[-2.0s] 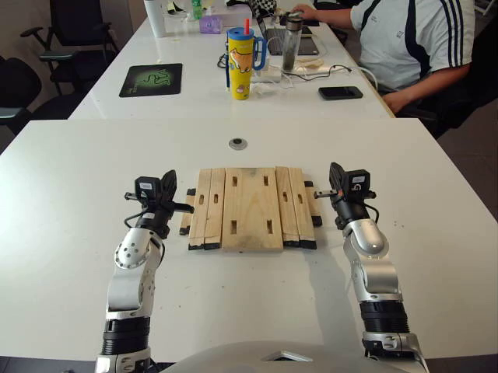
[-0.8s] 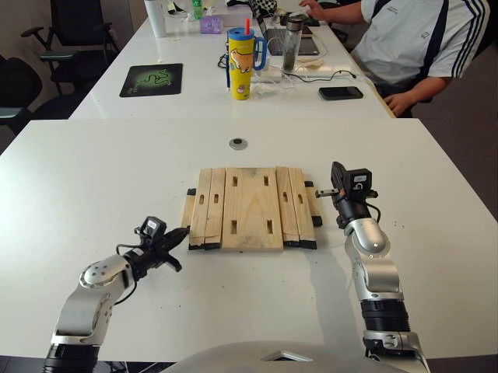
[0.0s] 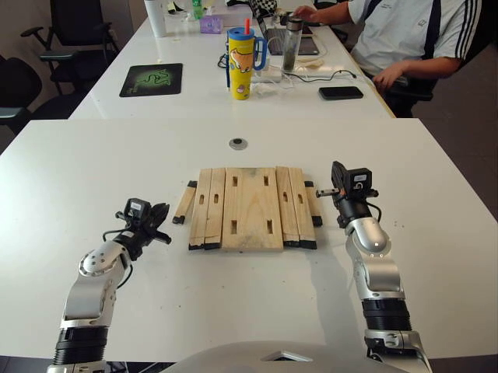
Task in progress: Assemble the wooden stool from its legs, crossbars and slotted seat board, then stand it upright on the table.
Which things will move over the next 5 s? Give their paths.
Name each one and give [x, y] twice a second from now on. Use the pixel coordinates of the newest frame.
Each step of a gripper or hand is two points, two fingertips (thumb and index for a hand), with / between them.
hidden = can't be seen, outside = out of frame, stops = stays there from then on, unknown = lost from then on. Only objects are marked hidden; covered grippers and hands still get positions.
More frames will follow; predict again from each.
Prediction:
short wooden crossbar: [185, 202] [185, 202] [184, 202] [178, 164] [222, 153] [262, 161] [278, 168] [294, 174] [304, 179] [305, 176] [303, 175]
left gripper: [165, 204]/[169, 205] [167, 207]/[182, 214] [171, 211]/[183, 216] [165, 179]/[178, 183] [204, 170]/[216, 176] [222, 171]/[233, 179] [205, 167]/[218, 173] [188, 163]/[203, 167] [181, 167]/[186, 168] stops
right gripper: [333, 162]/[336, 162] [332, 162]/[335, 161] [330, 162]/[333, 161] [306, 158]/[309, 158] [276, 152]/[279, 154] [272, 151]/[275, 153] [285, 154]/[289, 156] [298, 158]/[303, 158] [309, 164]/[315, 163] [311, 161]/[316, 161] [303, 162]/[310, 161]
hand on the left: [300, 17]/[293, 14] [300, 16]/[295, 12] [302, 16]/[297, 12] [303, 16]/[298, 12] [302, 15]/[297, 12] outside outside outside [343, 44]/[338, 39] [343, 42]/[336, 36] [313, 24]/[307, 20]
hand on the right: [373, 78]/[376, 87] [359, 44]/[357, 51] [307, 25]/[306, 19] [302, 23]/[301, 15] [302, 23]/[301, 16] [317, 36]/[317, 32] [342, 57]/[344, 59] [367, 77]/[371, 86] [374, 83]/[377, 91] [369, 76]/[366, 75] outside

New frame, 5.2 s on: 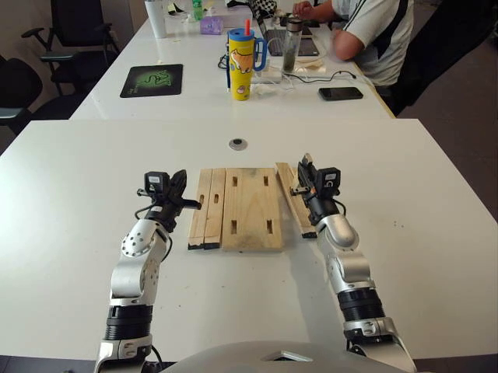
short wooden crossbar: [302, 175] [302, 176] [303, 176] [303, 176] [303, 176] [303, 176] [298, 177] [300, 176] [298, 157] [279, 153] [265, 165]
slotted wooden leg: [296, 200] [296, 200] [296, 200] [296, 200] [296, 200] [296, 200] [295, 200] [295, 199] [291, 176] [263, 169] [245, 179]
left gripper: [183, 170]/[186, 170] [183, 170]/[186, 170] [183, 169]/[186, 169] [181, 173]/[184, 173] [178, 178]/[181, 178] [176, 183]/[179, 183] [177, 184]/[180, 184] [179, 182]/[182, 182] [197, 186]/[200, 186] [221, 175]/[224, 174] [217, 156]/[221, 152]
right gripper: [300, 162]/[307, 161] [300, 138]/[311, 136] [298, 124]/[309, 122] [297, 152]/[306, 150] [297, 189]/[304, 188] [296, 227]/[301, 226] [297, 228]/[308, 225] [293, 218]/[312, 214] [289, 194]/[308, 189] [272, 192]/[287, 178] [260, 203]/[274, 185]

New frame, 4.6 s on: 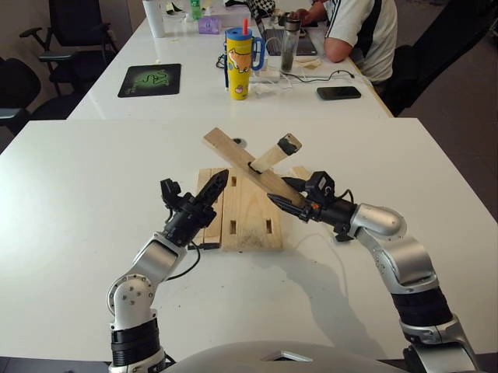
short wooden crossbar: [275, 155] [263, 167] [263, 168] [250, 160] [228, 138] [219, 143] [213, 155] [211, 164] [224, 163] [232, 164] [238, 168]
slotted wooden leg: [256, 170] [242, 181] [242, 181] [230, 177] [208, 158] [196, 160] [187, 169] [182, 175] [190, 170] [197, 167] [202, 167]
slotted wooden leg: [200, 208] [200, 208] [200, 208] [200, 208] [200, 208] [198, 208] [195, 208] [193, 207] stops
slotted wooden seat board: [251, 208] [251, 208] [251, 208] [251, 208] [251, 208] [249, 201] [246, 193] [244, 186] stops
left gripper: [225, 172]/[228, 170] [215, 152]/[219, 147] [208, 149]/[212, 145] [193, 148]/[196, 144] [169, 131]/[171, 127] [159, 135]/[162, 130] [153, 145]/[157, 140] [150, 151]/[156, 146] [162, 144]/[171, 138] [173, 140]/[183, 135] [176, 132]/[190, 128]
right gripper: [268, 194]/[282, 178] [258, 205]/[272, 186] [258, 205]/[272, 186] [256, 213]/[267, 190] [261, 246]/[265, 222] [258, 245]/[263, 222] [252, 233]/[261, 213] [245, 222]/[256, 204] [236, 213]/[249, 194] [249, 198]/[264, 181] [281, 202]/[297, 186]
hand on the left: [301, 19]/[296, 16] [300, 19]/[294, 15] [298, 19]/[291, 14] [298, 19]/[290, 14] [299, 19]/[293, 15] [299, 19]/[293, 16] [298, 19]/[291, 16] [297, 19]/[289, 16] [297, 19]/[289, 17] stops

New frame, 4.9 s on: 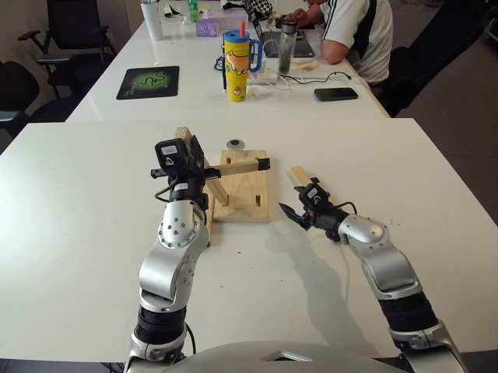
short wooden crossbar: [238, 167] [236, 172] [234, 176] [235, 176] [235, 176] [236, 176] [239, 177] stops
slotted wooden leg: [191, 207] [186, 207] [183, 207] [183, 207] [183, 206] [179, 204] [181, 203] [163, 143] [195, 66] [247, 22] [237, 23]
left gripper: [184, 139]/[195, 135] [144, 103]/[169, 99] [119, 98]/[154, 96] [154, 197]/[174, 202] [164, 218]/[183, 228] [163, 221]/[182, 229] [162, 218]/[181, 224] [140, 159]/[162, 164] [159, 91]/[185, 105] [197, 56]/[225, 80] [190, 61]/[216, 81]
right gripper: [279, 203]/[295, 187] [288, 196]/[305, 182] [298, 188]/[316, 177] [310, 176]/[326, 173] [307, 177]/[323, 177] [304, 180]/[324, 175] [302, 180]/[323, 175] [301, 142]/[321, 140] [298, 65]/[304, 74] [293, 1]/[285, 26] [282, 5]/[282, 37]

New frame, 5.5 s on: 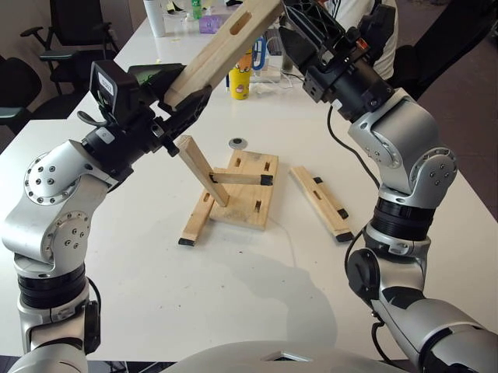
short wooden crossbar: [242, 179] [242, 179] [242, 179] [242, 179] [242, 179] [242, 179] [247, 175] [253, 170] [254, 167] [252, 166] [237, 168]
slotted wooden leg: [202, 171] [202, 171] [202, 171] [202, 171] [202, 171] [202, 171] [208, 168] [215, 164] [215, 161] [213, 160] [202, 159]
slotted wooden leg: [233, 34] [253, 64] [262, 62] [292, 64] [311, 73] [313, 75] [319, 81] [328, 88] [333, 134] [317, 154] [302, 169]
slotted wooden seat board: [246, 190] [246, 190] [246, 190] [246, 190] [246, 190] [246, 190] [249, 186] [253, 181] [253, 180] [252, 180] [244, 183]
left gripper: [185, 65]/[211, 86] [204, 95]/[225, 118] [191, 89]/[216, 112] [140, 76]/[168, 90] [161, 149]/[179, 160] [207, 206]/[220, 222] [226, 203]/[240, 219] [247, 200]/[261, 215] [258, 180]/[272, 196] [245, 158]/[263, 170] [208, 131]/[226, 136]
right gripper: [282, 0]/[279, 27] [295, 0]/[294, 32] [298, 3]/[302, 27] [323, 16]/[327, 36] [341, 30]/[345, 46] [341, 34]/[346, 48] [345, 41]/[350, 55] [352, 51]/[357, 63] [349, 103]/[356, 110] [335, 125]/[342, 131] [320, 142]/[328, 146]

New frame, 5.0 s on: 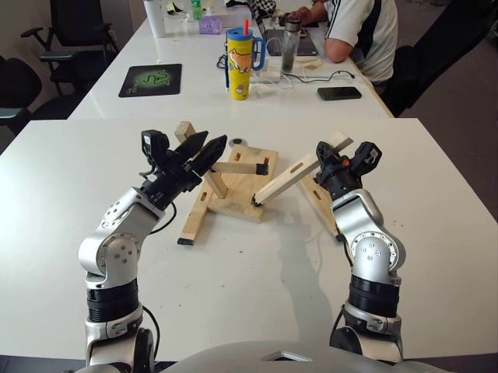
short wooden crossbar: [237, 168] [296, 166] [300, 161] [293, 160] [294, 157] [297, 155] [297, 155] [284, 160] [275, 164] stops
slotted wooden leg: [202, 159] [262, 162] [264, 161] [257, 162] [262, 159] [265, 159] [265, 159] [250, 161] [239, 162] [235, 162] [235, 162]
slotted wooden leg: [302, 169] [338, 154] [337, 152] [328, 148] [327, 144] [329, 141] [329, 141] [319, 149] [312, 154] stops
slotted wooden seat board: [244, 183] [278, 176] [282, 176] [276, 175] [273, 174] [275, 173] [275, 173] [269, 176] [265, 177] stops
left gripper: [208, 131]/[226, 136] [164, 90]/[175, 86] [167, 91]/[178, 88] [169, 96]/[186, 90] [166, 96]/[183, 89] [167, 95]/[185, 89] [166, 95]/[184, 89] [166, 94]/[184, 88] [168, 98]/[187, 92] [174, 105]/[193, 99] [220, 118]/[244, 120]
right gripper: [320, 142]/[328, 146] [351, 124]/[360, 129] [345, 124]/[356, 127] [330, 122]/[344, 124] [317, 148]/[335, 146] [311, 174]/[330, 171] [328, 140]/[347, 137] [314, 132]/[337, 130] [307, 122]/[330, 120] [312, 106]/[333, 102] [317, 92]/[338, 88]

